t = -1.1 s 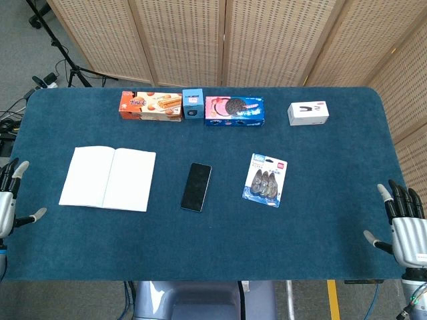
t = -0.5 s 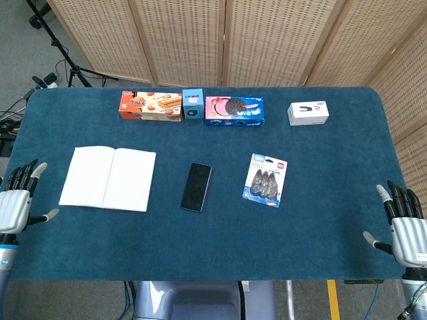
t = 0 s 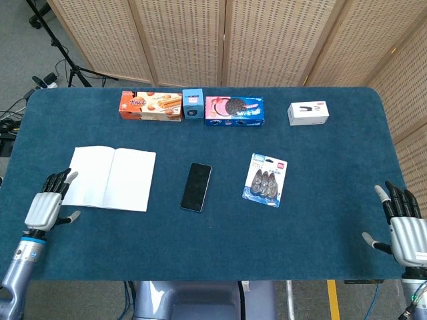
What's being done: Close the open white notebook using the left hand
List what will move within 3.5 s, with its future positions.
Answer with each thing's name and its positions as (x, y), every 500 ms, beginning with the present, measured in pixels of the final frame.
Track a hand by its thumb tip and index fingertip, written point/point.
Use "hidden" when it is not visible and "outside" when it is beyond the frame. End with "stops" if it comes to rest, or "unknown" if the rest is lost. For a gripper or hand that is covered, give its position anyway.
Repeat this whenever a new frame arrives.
white notebook: (108, 178) (108, 178) (108, 178) (108, 178) (110, 176) (114, 172) (128, 169) (145, 169)
left robot hand: (79, 212)/(77, 173) (86, 212)/(85, 176) (83, 209)/(81, 173) (79, 207)/(77, 171) (78, 202)/(78, 170) (83, 197)/(86, 166) (106, 195)/(120, 168) (131, 196)/(151, 172)

